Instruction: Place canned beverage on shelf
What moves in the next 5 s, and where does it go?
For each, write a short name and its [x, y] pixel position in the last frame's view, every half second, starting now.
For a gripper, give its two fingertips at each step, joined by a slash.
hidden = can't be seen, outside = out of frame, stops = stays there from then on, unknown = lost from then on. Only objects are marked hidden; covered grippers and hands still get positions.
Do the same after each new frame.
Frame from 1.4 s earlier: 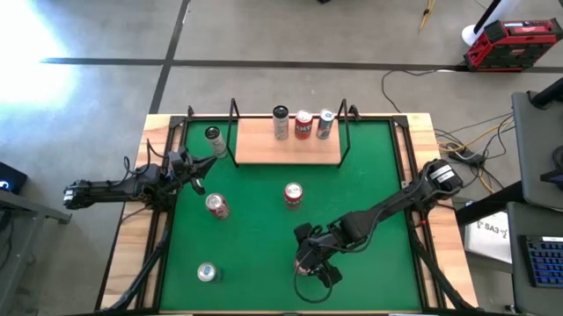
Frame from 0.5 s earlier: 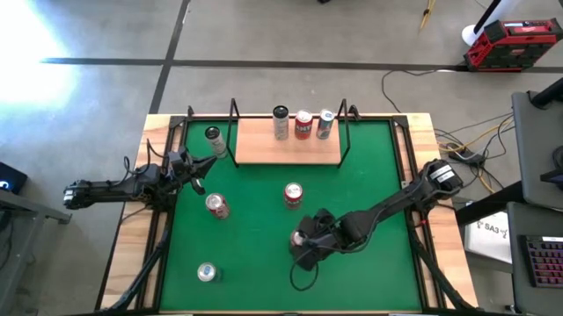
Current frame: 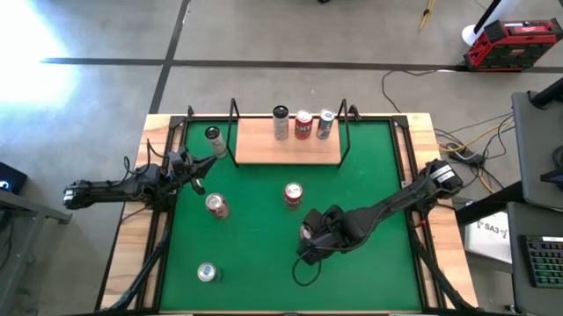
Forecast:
dark red soda can: [307, 233] [310, 231] [313, 229] [316, 227] [316, 227] [316, 227] [317, 226] [317, 226] [317, 225] [318, 223] [318, 189]
robot's right gripper: [303, 241]/[314, 226] [310, 233]/[324, 222] [310, 232]/[325, 221] [310, 232]/[325, 221] [311, 233]/[325, 221] [309, 234]/[326, 220] [308, 234]/[329, 229] [307, 229]/[329, 230] [307, 228]/[328, 232] [309, 228]/[325, 230] [313, 189]/[331, 187]

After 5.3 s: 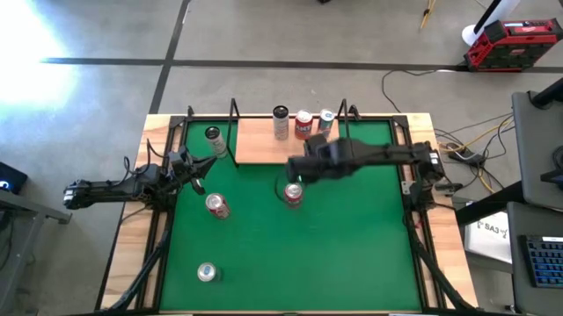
dark red soda can: [313, 162] [298, 156] [280, 153] [273, 151] stops
robot's right gripper: [302, 166]/[319, 161] [288, 156]/[304, 148] [273, 156]/[287, 145] [265, 153]/[278, 142] stops

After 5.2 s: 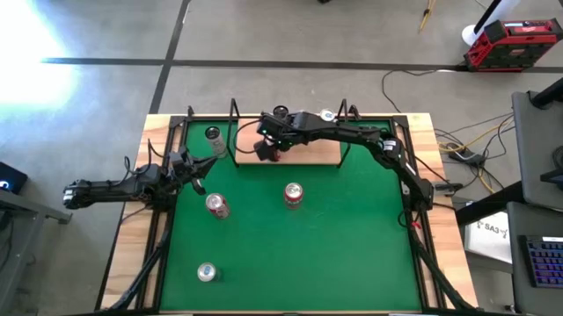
dark red soda can: [273, 149] [274, 149] [279, 150] [284, 150] [289, 150] [293, 151] [298, 151] stops
robot's right gripper: [265, 150]/[283, 142] [265, 149]/[283, 142] [266, 150]/[280, 145] [271, 148]/[286, 147] [282, 147]/[298, 150] [286, 144]/[300, 150] [294, 144]/[308, 151] [294, 145]/[310, 150] [293, 147]/[312, 150] [294, 144]/[313, 143] [293, 144]/[309, 145]

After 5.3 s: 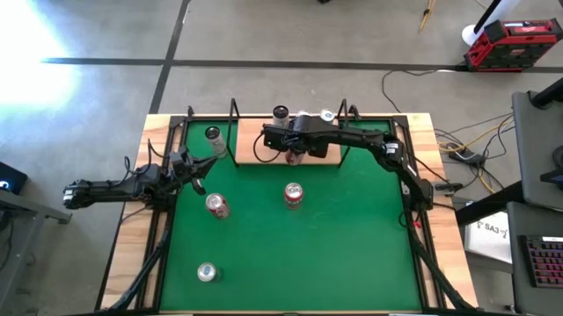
dark red soda can: [296, 152] [297, 151] [298, 150] [298, 150] [298, 150] [298, 150] [292, 148] [286, 145] stops
robot's right gripper: [289, 145]/[305, 148] [290, 143]/[307, 143] [289, 145]/[309, 144] [287, 153]/[309, 150] [292, 150]/[312, 147] [288, 149]/[309, 147] [290, 149]/[305, 148] [278, 145]/[294, 143] [278, 146]/[293, 142] [278, 149]/[293, 144] [278, 151]/[293, 146]

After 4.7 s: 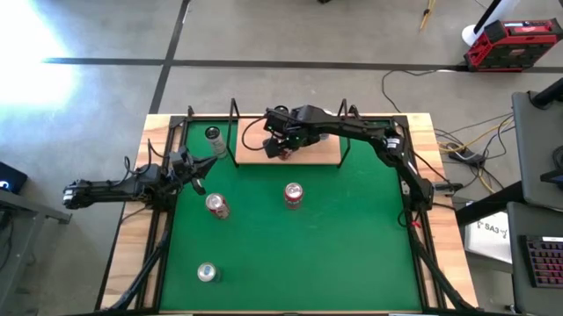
robot's left gripper: [218, 158]/[218, 158] [218, 158]/[218, 158] [218, 158]/[218, 158] [218, 158]/[218, 158] [218, 158]/[218, 158] [218, 158]/[218, 158] [218, 158]/[218, 158] [218, 158]/[218, 158] [218, 158]/[218, 158] [218, 158]/[218, 158] [211, 144]/[211, 144]
robot's right gripper: [279, 151]/[293, 146] [277, 150]/[292, 145] [275, 151]/[294, 144] [297, 161]/[318, 153] [318, 175]/[339, 171] [325, 180]/[337, 174] [339, 178]/[343, 167] [345, 176]/[349, 163] stops

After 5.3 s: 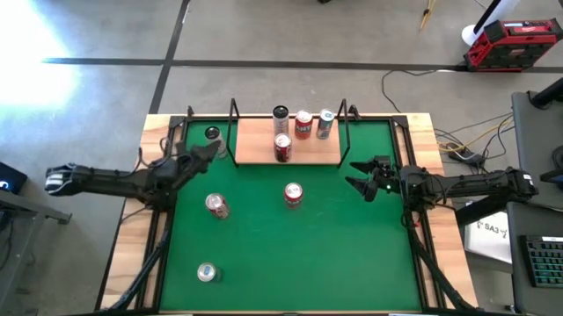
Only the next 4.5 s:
robot's left gripper: [224, 141]/[224, 141] [256, 146]/[256, 146] [261, 154]/[261, 154] [272, 152]/[272, 151] [275, 154]/[285, 149] [276, 154]/[286, 150] [274, 149]/[284, 143] [274, 148]/[291, 139] [274, 147]/[292, 135] [275, 152]/[292, 140]

